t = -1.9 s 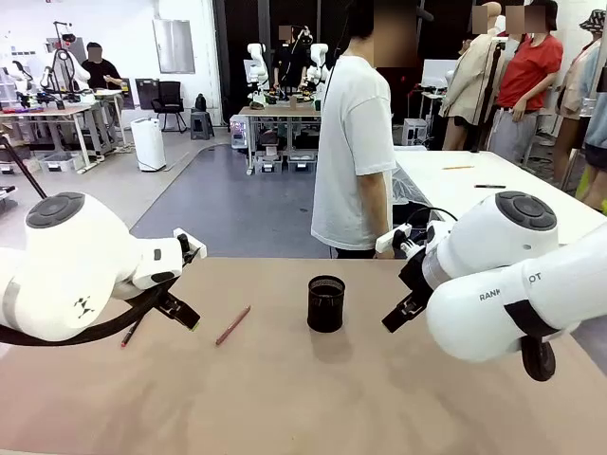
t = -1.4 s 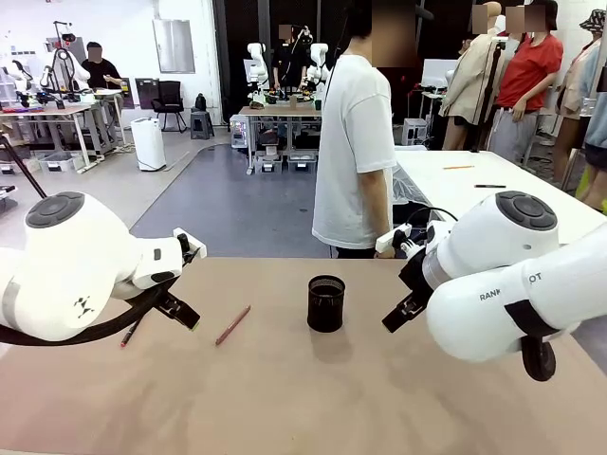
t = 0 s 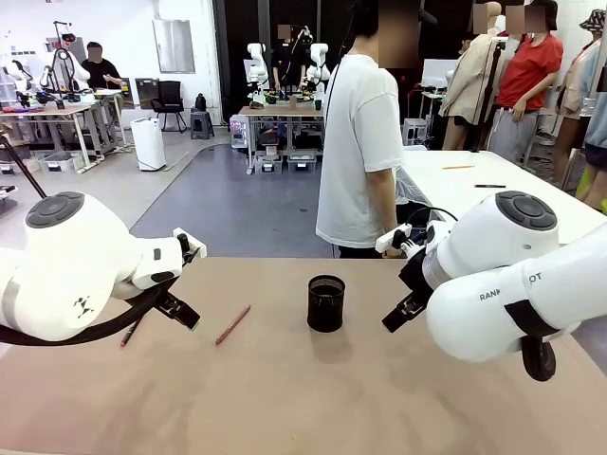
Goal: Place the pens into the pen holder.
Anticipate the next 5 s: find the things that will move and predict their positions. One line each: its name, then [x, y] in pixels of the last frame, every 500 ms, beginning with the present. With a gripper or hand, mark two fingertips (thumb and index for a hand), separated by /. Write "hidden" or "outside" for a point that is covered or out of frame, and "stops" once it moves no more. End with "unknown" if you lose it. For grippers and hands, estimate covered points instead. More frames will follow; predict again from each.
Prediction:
hand on the left: [401, 250]/[396, 258] [401, 249]/[395, 256] [399, 246]/[394, 253] [401, 244]/[395, 251] [400, 244]/[395, 251] [398, 245]/[392, 252] [394, 245]/[389, 252] [393, 246]/[388, 252] [394, 246]/[389, 252] [388, 246]/[383, 252] [394, 235]/[389, 242]
hand on the right: outside outside outside outside outside outside outside outside outside [413, 173]/[421, 173] [430, 165]/[436, 164]
robot's left gripper: [194, 326]/[164, 306] [203, 328]/[174, 309] [195, 283]/[175, 267] [164, 260]/[152, 238] [133, 226]/[127, 204] [117, 206]/[110, 187] [104, 200]/[97, 180] stops
robot's right gripper: [416, 305]/[386, 327] [398, 305]/[369, 325] [417, 277]/[394, 294] [445, 239]/[431, 256] [468, 223]/[462, 237] [493, 196]/[489, 212] [488, 191]/[483, 206] stops

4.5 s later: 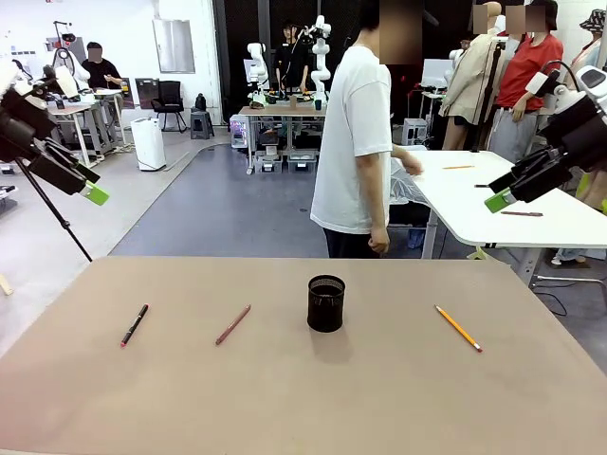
yellow pencil: [458, 167] [460, 160] [462, 153] [445, 158] [425, 167] [426, 171] [428, 174] [433, 171] [426, 161] [422, 154] [422, 148]
black pen with pink end: [490, 186] [490, 186] [490, 186] [490, 186] [490, 186] hidden hidden hidden [424, 155] [423, 151] [422, 148]
hand on the left: [388, 246]/[383, 252] [394, 235]/[389, 242] [400, 225]/[395, 232] [411, 199]/[408, 205] [424, 169]/[423, 174] [426, 171]/[425, 177] [429, 173]/[428, 179] [435, 170]/[436, 175] [435, 156]/[439, 161] [451, 166]/[455, 173] [478, 185]/[482, 194]
hand on the right: [413, 173]/[421, 173] [430, 165]/[436, 164] [447, 156]/[451, 156] [434, 160]/[438, 161] [414, 166]/[417, 170] [446, 171]/[452, 175] [473, 175]/[481, 179] [465, 168]/[472, 170] [421, 153]/[425, 156] [421, 149]/[425, 153] [422, 147]/[426, 151]
robot's right gripper: [491, 192]/[486, 207] [491, 192]/[486, 207] [497, 214]/[476, 227] [512, 249]/[486, 263] [511, 249]/[485, 264] [489, 268]/[465, 279] [475, 291]/[451, 300] [462, 304]/[437, 312] [462, 305]/[437, 313] [460, 310]/[434, 317] [456, 308]/[429, 316]

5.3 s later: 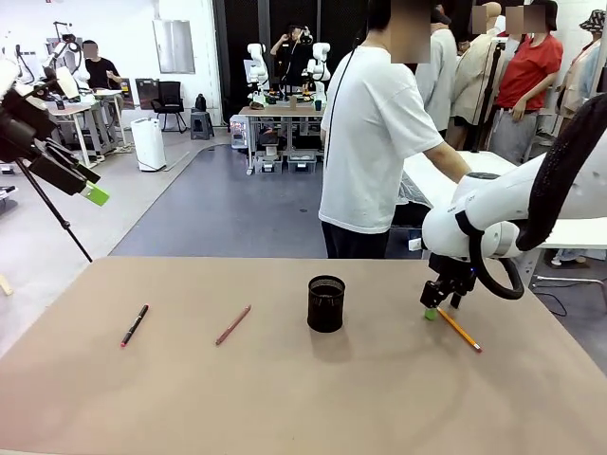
yellow pencil: [458, 329] [458, 329] [459, 328] [431, 311] [444, 269] [455, 240] [459, 227] stops
yellow pencil: hidden [414, 150] [410, 151] [407, 154] [399, 165] hidden [327, 195] [307, 187] [309, 259] [315, 288] [315, 288]
black pen with pink end: hidden [415, 148] [409, 150] [406, 153] [401, 162] hidden [338, 195] [366, 220] [383, 222] [385, 220] [347, 206]
reddish-brown pen: hidden hidden [410, 155] [407, 154] [400, 164] hidden [339, 196] [370, 217] [386, 219] [387, 217] [349, 207]
hand on the left: [488, 196]/[493, 205] [444, 161]/[446, 168] [411, 162]/[412, 168] [393, 232]/[389, 240] [399, 191]/[398, 198] [365, 180]/[366, 187] [331, 193]/[329, 201] [295, 176]/[295, 182] [300, 239]/[296, 245] [305, 258]/[295, 271] [341, 202]/[338, 209]
hand on the right: outside [414, 145]/[419, 149] [413, 148]/[416, 153] [412, 149]/[415, 154] [404, 159]/[408, 165] [366, 179]/[369, 189] [337, 191]/[333, 201] [361, 213]/[360, 223] [380, 214]/[379, 225] [380, 212]/[378, 223] [343, 205]/[339, 213]
robot's right gripper: [454, 308]/[428, 318] [448, 312]/[434, 317] [439, 316]/[437, 317] [411, 295]/[410, 295] [427, 250]/[427, 250] [447, 220]/[448, 221] [452, 207]/[453, 208] stops

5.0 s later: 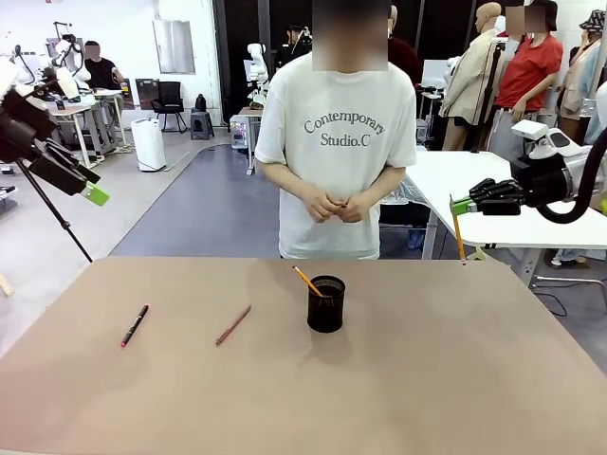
yellow pencil: [457, 229] [457, 229] [457, 229] [458, 229] [460, 229] [463, 228] [463, 228] [462, 228] [457, 225] [433, 217] [386, 222]
black pen with pink end: [347, 206] [327, 218] [308, 252] [318, 289] [320, 294] stops
reddish-brown pen: [349, 207] [357, 215] [371, 222] [364, 218] [346, 216] [330, 239] [320, 276] [322, 300] stops
hand on the left: [341, 202]/[338, 209] [321, 208]/[318, 215] [300, 232]/[296, 240] [319, 242]/[316, 254] [331, 212]/[328, 223] [325, 228]/[321, 234] [312, 241]/[309, 247] [313, 226]/[309, 232] [282, 254]/[276, 261] [293, 253]/[289, 261] outside
hand on the right: [343, 205]/[339, 213] [352, 212]/[347, 222] [365, 217]/[361, 227] [357, 215]/[355, 223] [340, 214]/[338, 222] [356, 231]/[356, 241] [385, 254]/[390, 263] [394, 253]/[399, 262] [393, 254]/[399, 262] [388, 254]/[393, 262] outside
robot's right gripper: [450, 210]/[452, 211] [450, 210]/[452, 211] [450, 210]/[452, 211] [450, 210]/[452, 211] [455, 209]/[456, 210] [456, 208]/[457, 209] [456, 208]/[458, 210] [456, 208]/[458, 210] [452, 203]/[453, 204] [428, 196]/[429, 197] [382, 200]/[382, 201]

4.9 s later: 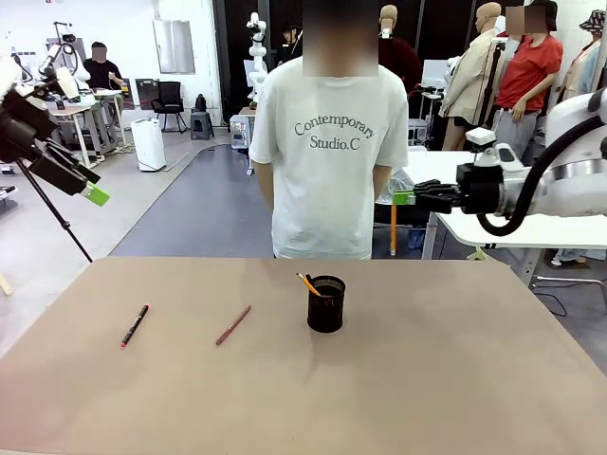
yellow pencil: [394, 219] [354, 234] [331, 257] [330, 259] [330, 258] [332, 249] [331, 247] [333, 248] [334, 248] [335, 260] [324, 282]
yellow pencil: [317, 292] [317, 292] [317, 292] [317, 288] [316, 283] [313, 275] [311, 275] [318, 283] [322, 287] stops
black pen with pink end: [320, 294] [320, 294] [320, 294] [319, 290] [318, 285] [318, 281] [318, 281] [322, 284] stops
reddish-brown pen: [322, 300] [322, 300] [322, 300] [321, 295] [320, 289] [318, 283] [318, 282] [322, 289] stops
black mesh pen holder: [325, 303] [325, 303] [325, 303] [324, 299] [323, 294] [323, 291] [324, 292] [326, 294] stops
robot's right gripper: [391, 198]/[391, 199] [352, 213]/[352, 214] [329, 236]/[329, 237] [328, 243]/[328, 244] [329, 239]/[329, 240] [331, 228]/[331, 230] [330, 227]/[330, 228] [334, 228]/[333, 229] [333, 228]/[332, 230] [333, 229]/[333, 231] [340, 224]/[338, 234]

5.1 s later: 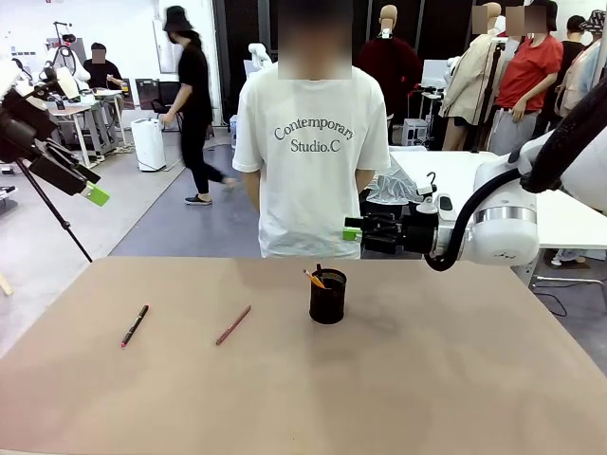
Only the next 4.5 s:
robot's left gripper: [104, 200]/[97, 180] [104, 200]/[97, 180] [104, 200]/[97, 180] [104, 200]/[97, 180] [104, 200]/[97, 180] [104, 200]/[97, 180] [105, 206]/[89, 183] [160, 257]/[136, 230] [215, 306]/[195, 277] [215, 304]/[196, 275]
robot's right gripper: [344, 223]/[342, 233] [384, 222]/[390, 237] [406, 213]/[420, 228] [414, 218]/[429, 235] stops

